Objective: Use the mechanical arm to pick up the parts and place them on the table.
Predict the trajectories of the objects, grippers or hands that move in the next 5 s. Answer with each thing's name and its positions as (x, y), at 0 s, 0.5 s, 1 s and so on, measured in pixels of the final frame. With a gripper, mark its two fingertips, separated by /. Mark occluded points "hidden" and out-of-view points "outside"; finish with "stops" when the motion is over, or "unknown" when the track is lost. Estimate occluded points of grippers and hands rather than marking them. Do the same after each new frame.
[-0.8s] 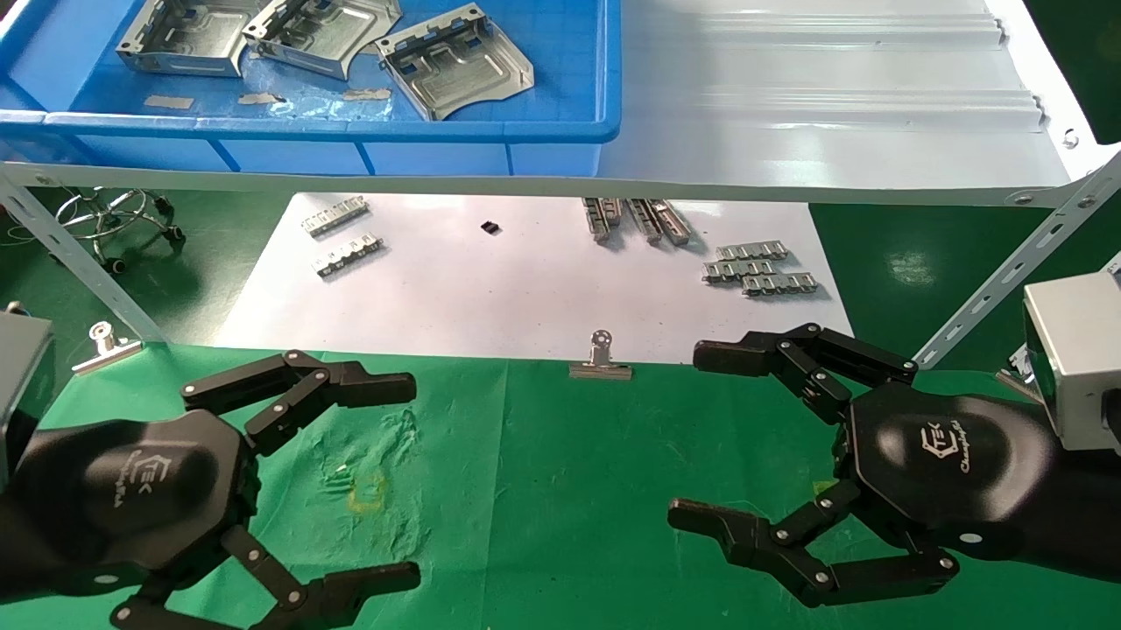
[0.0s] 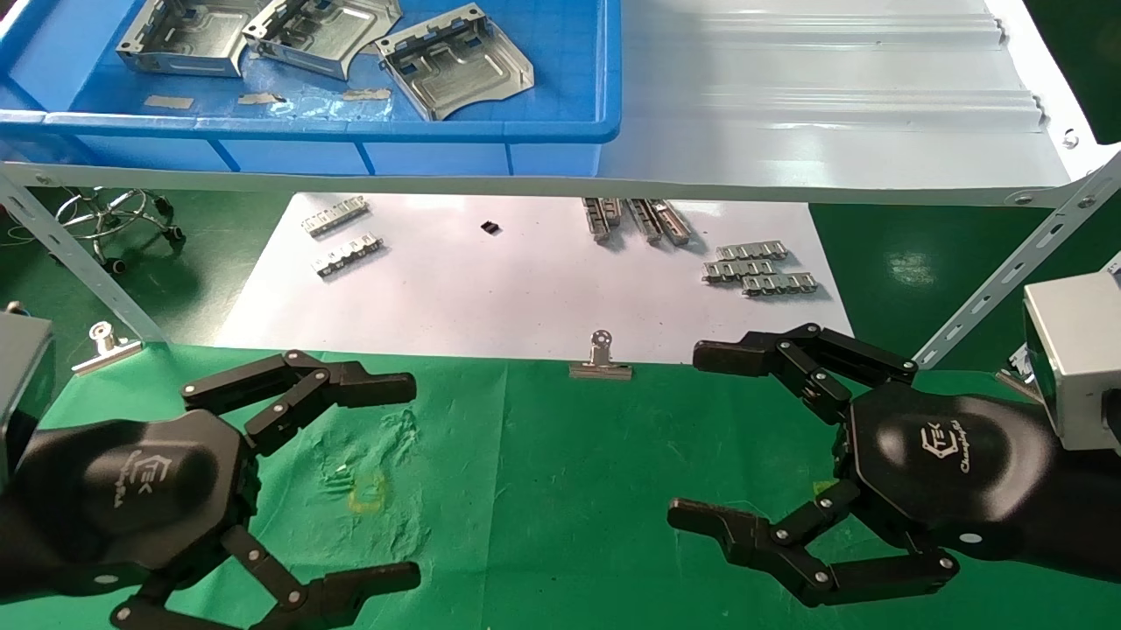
silver metal bracket: (454, 61) (454, 61) (454, 61) (454, 61) (454, 61) (453, 61) (450, 59) (449, 45) (437, 24) (405, 81) (354, 348)
robot's left gripper: (382, 561)/(384, 411) (436, 308)/(405, 211) (455, 113)/(406, 48) (427, 61)/(371, 4) (432, 50)/outside (432, 56)/(377, 7) (425, 59)/(388, 26) (410, 35)/(396, 22) outside (363, 58)/(357, 43) (332, 316)/(332, 301)
robot's right gripper: (625, 514)/(645, 364) (618, 501)/(636, 371) (606, 466)/(618, 394) (604, 438)/(608, 417) stops

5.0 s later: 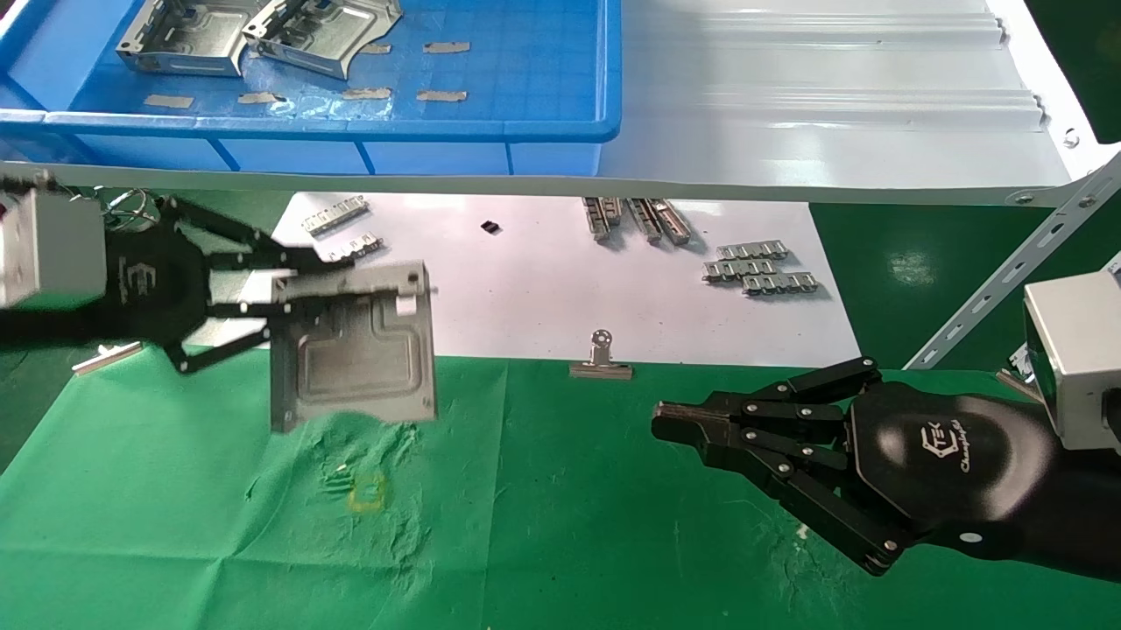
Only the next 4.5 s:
silver metal bracket: (354, 348) (360, 448) (364, 522) (363, 500) stops
robot's left gripper: (332, 316)/(332, 301) (339, 487)/(341, 473) (353, 484)/(355, 472) (354, 470)/(356, 459) (350, 462)/(352, 442) (359, 471)/(359, 418) (379, 479)/(374, 393) (388, 489)/(381, 385) (385, 525)/(383, 399) (375, 601)/(383, 439)
robot's right gripper: (605, 431)/(606, 424) (605, 431)/(606, 424) (605, 431)/(606, 424) (605, 431)/(606, 424) (605, 431)/(606, 424) (605, 431)/(606, 423) (604, 443)/(609, 413) (608, 474)/(621, 388) (620, 504)/(638, 369) (626, 514)/(645, 363)

